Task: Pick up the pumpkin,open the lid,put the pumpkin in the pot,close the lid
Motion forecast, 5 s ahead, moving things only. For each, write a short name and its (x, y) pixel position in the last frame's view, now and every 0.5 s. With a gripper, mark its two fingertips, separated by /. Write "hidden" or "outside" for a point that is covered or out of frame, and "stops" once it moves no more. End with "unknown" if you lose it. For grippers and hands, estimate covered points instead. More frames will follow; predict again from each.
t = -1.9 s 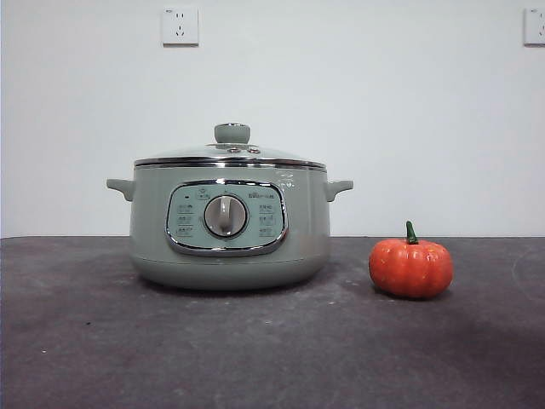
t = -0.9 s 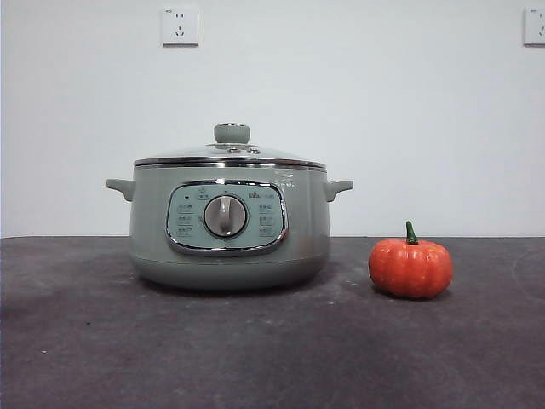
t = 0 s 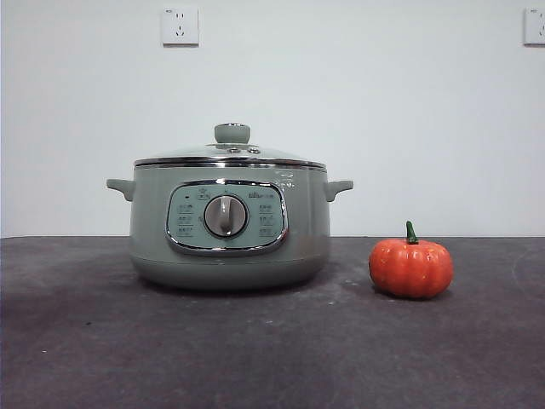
orange pumpkin: (411, 266) (411, 266) (411, 266) (411, 266) (411, 267) (422, 165) (477, 29) (473, 31) stops
left black gripper: outside outside outside outside outside outside (148, 59)/(197, 21) (212, 122)/(259, 104) (212, 138)/(261, 124) (215, 139)/(254, 130) (216, 137)/(249, 132)
right black gripper: outside outside (400, 146)/(470, 166) (377, 232)/(445, 240) (374, 279)/(449, 273) (383, 175)/(460, 170) (431, 30)/(522, 43) (427, 26)/(519, 44) stops

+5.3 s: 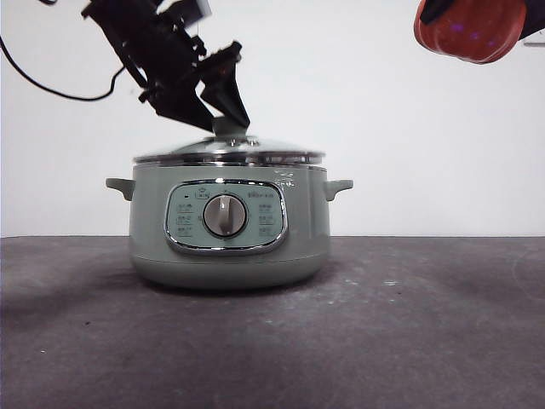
orange pumpkin: (469, 26) (420, 18) (294, 64) (244, 126) hidden hidden hidden hidden hidden hidden hidden
glass pot lid with green knob: (229, 145) (186, 60) hidden hidden hidden hidden hidden (162, 33) (220, 98) (228, 136) (231, 144)
left black gripper: (215, 131)/(248, 126) (173, 32)/(209, 29) outside outside outside outside outside outside (207, 72)/(244, 71) (217, 114)/(251, 111) (219, 127)/(252, 124)
right black gripper: (423, 21)/(516, 40) (378, 11)/(459, 33) (260, 62)/(323, 79) (211, 145)/(268, 150) (204, 207)/(262, 206) (218, 185)/(282, 186) (261, 68)/(324, 74) outside outside outside outside

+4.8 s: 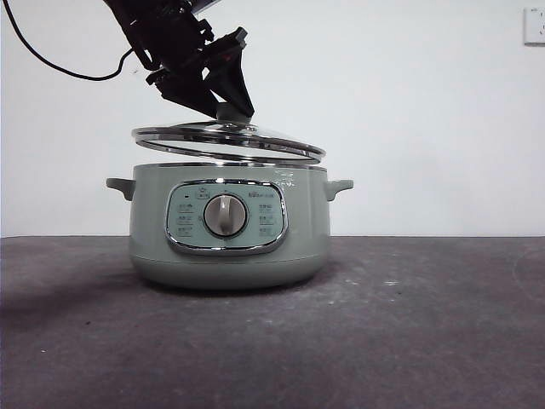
glass pot lid with green knob: (229, 139) (233, 149) stops
left black gripper: (218, 118)/(252, 115) (220, 137)/(253, 134) (218, 136)/(251, 133) (211, 112)/(256, 101) outside outside outside outside outside outside outside

